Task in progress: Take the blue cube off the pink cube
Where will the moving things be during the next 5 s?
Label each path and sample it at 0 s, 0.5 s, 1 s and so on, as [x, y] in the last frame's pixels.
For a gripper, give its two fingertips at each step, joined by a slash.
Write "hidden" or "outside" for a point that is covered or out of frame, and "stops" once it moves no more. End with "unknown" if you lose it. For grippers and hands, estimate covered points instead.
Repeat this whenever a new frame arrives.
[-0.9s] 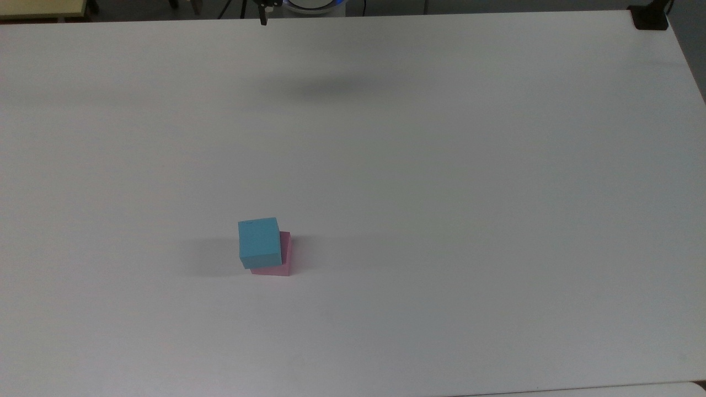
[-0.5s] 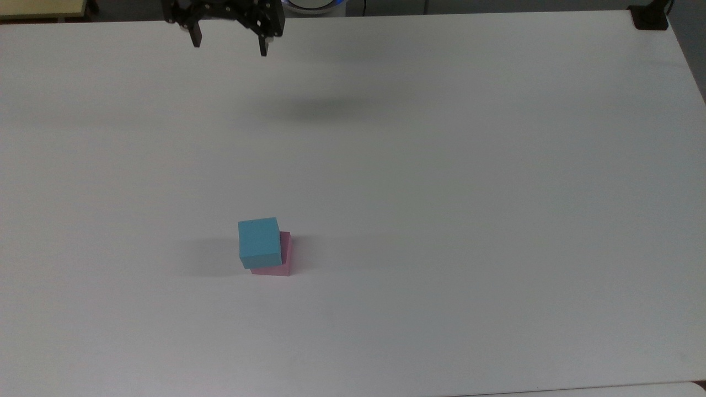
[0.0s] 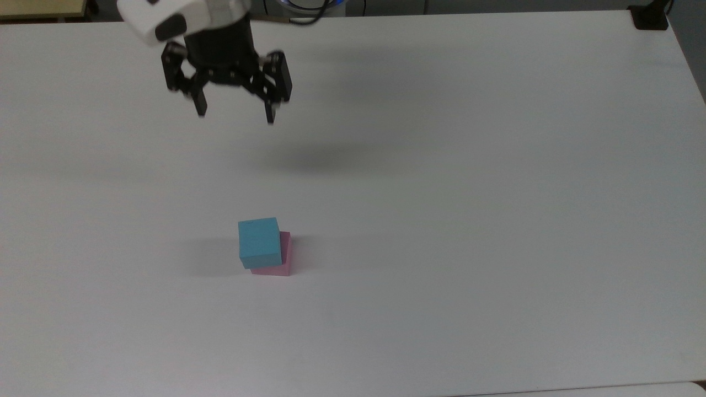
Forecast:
blue cube: [260, 243] [260, 243] [260, 243] [259, 243] [264, 245] [264, 245] [266, 239] [292, 191] [380, 107] [402, 101] [399, 106]
gripper: [207, 114]/[269, 120] [213, 215]/[272, 223] [242, 240]/[299, 245] [241, 244]/[293, 248] [249, 245]/[305, 248] [234, 242]/[292, 246] [241, 241]/[292, 242] [270, 197]/[305, 196] [364, 107]/[395, 105] [389, 100]/[417, 97] [388, 107]/[415, 106]

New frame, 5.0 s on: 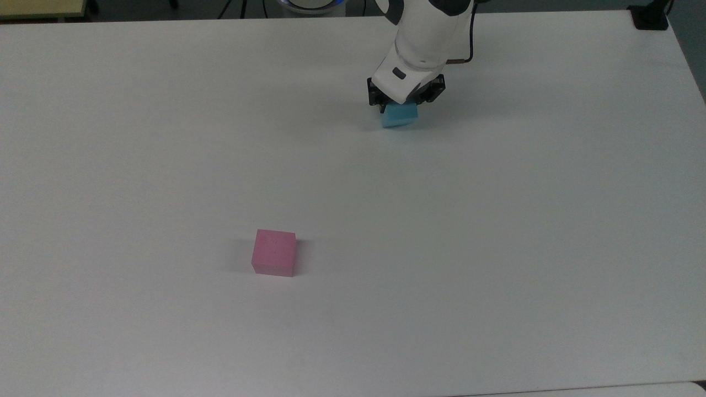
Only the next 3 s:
gripper: [388, 107]/[415, 105] [379, 100]/[423, 99] [279, 55]/[336, 58] [218, 36]/[278, 44] stops

